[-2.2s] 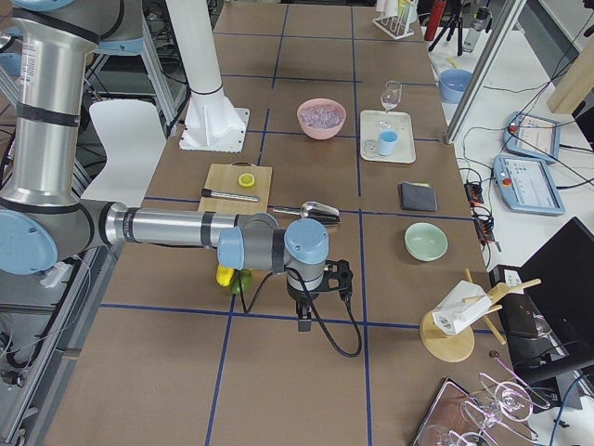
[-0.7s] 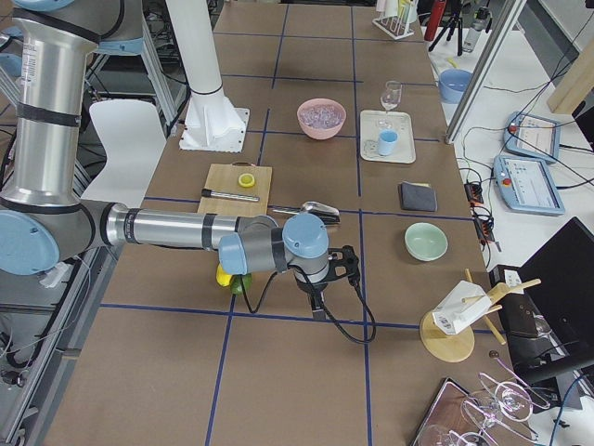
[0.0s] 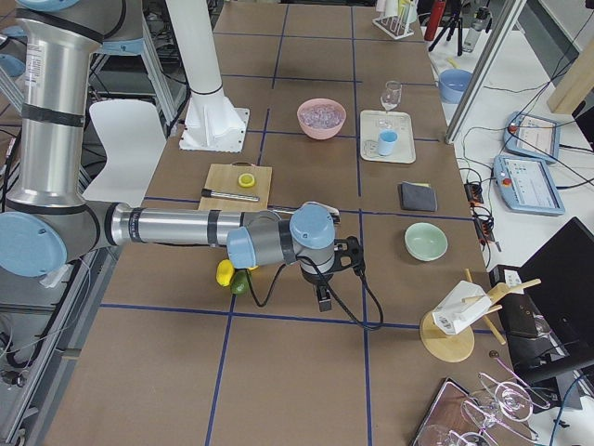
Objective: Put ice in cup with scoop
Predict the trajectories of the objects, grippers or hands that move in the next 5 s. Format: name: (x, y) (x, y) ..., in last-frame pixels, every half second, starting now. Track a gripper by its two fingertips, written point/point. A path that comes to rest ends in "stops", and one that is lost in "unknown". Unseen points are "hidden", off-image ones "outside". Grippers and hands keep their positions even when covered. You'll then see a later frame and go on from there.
robot's left gripper: outside (359, 2)/(345, 10) (346, 40)/(329, 43) (336, 67)/(318, 67) (332, 84)/(313, 84) (326, 101)/(306, 102) (332, 110)/(313, 111) stops
robot's right gripper: (319, 269)/(326, 300) (328, 250)/(335, 279) (336, 220)/(343, 246) (338, 196)/(343, 219) (330, 179)/(331, 201) (315, 177)/(314, 199) (307, 175)/(306, 197) (302, 177)/(301, 199) (291, 185)/(288, 205) (284, 197)/(280, 215) (279, 205)/(277, 218)

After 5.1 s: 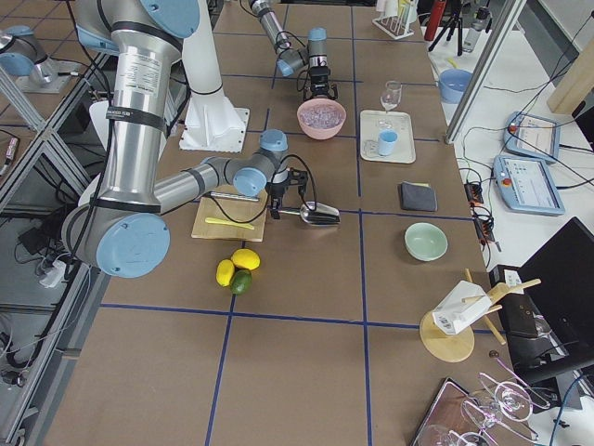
metal scoop: (314, 213) (314, 213) (316, 199) (320, 177) (319, 146) (316, 132) (313, 119) (310, 109) (310, 110) (311, 113) (312, 115)
robot's right gripper: (279, 206)/(277, 218) (278, 210)/(278, 215) (285, 205)/(287, 209) (294, 198)/(298, 201) (294, 162)/(299, 165) (287, 127)/(292, 129) (289, 114)/(294, 115) (290, 105)/(295, 107) (291, 105)/(296, 106) (290, 107)/(295, 109) (296, 112)/(301, 114)

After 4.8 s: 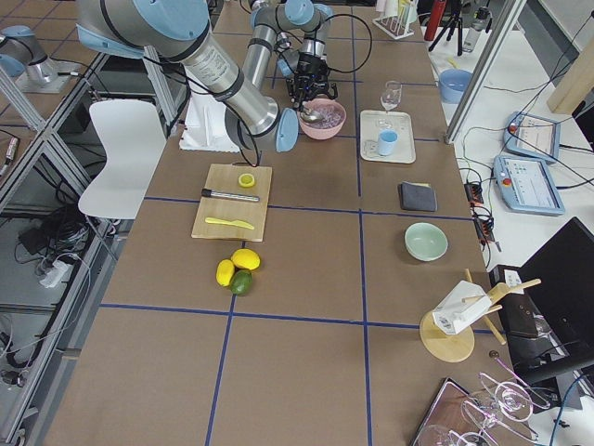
metal scoop: (311, 115) (314, 115) (317, 116) (319, 117) (320, 118) (322, 115) (325, 106) (330, 99) (344, 102) (355, 110) (365, 118)
robot's right gripper: (294, 111)/(299, 112) (299, 114)/(304, 115) (300, 120)/(305, 121) (300, 127)/(305, 128) (300, 133)/(304, 134) (298, 136)/(303, 137) (299, 128)/(303, 130) (305, 120)/(309, 122) (314, 118)/(317, 121) (324, 121)/(326, 124) (335, 131)/(337, 133)

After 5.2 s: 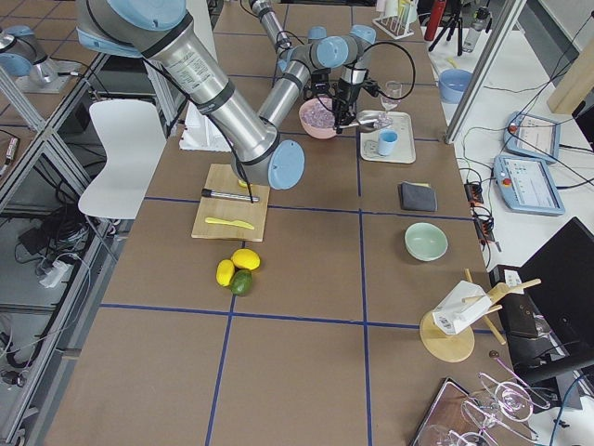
robot's right gripper: (337, 135)/(340, 138) (341, 134)/(345, 136) (347, 131)/(351, 133) (350, 131)/(355, 132) (355, 128)/(360, 129) (357, 123)/(363, 124) (360, 121)/(366, 122) (362, 119)/(368, 120) (363, 117)/(369, 118) (361, 118)/(366, 120) (344, 135)/(347, 138)

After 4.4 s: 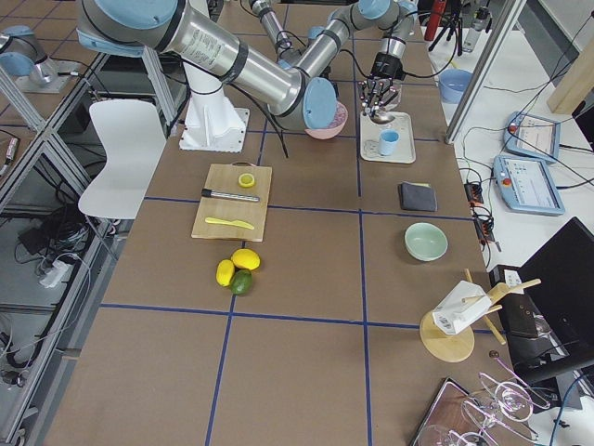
metal scoop: (380, 115) (369, 127) (359, 138) (344, 158) (326, 186) (319, 198) (313, 209) (310, 215) stops
robot's right gripper: (363, 117)/(368, 119) (349, 130)/(353, 132) (322, 146)/(324, 149) (292, 163)/(292, 167) (282, 190)/(282, 195) (278, 211)/(278, 216) (272, 215)/(272, 220) (271, 217)/(271, 222) (268, 216)/(268, 221) (275, 208)/(275, 224) (294, 206)/(294, 227)

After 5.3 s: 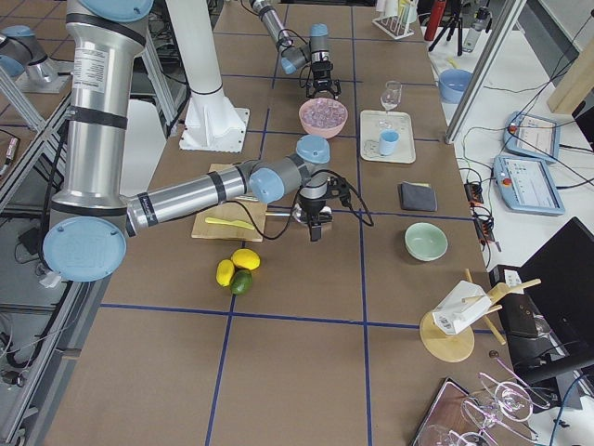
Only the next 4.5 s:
robot's left gripper: (335, 104)/(316, 107) (342, 95)/(323, 97) (362, 71)/(344, 75) (378, 37)/(364, 44) outside/(370, 7) outside/(351, 1) outside stops
robot's right gripper: (308, 216)/(313, 239) (314, 260)/(322, 289) (308, 280)/(313, 311) stops

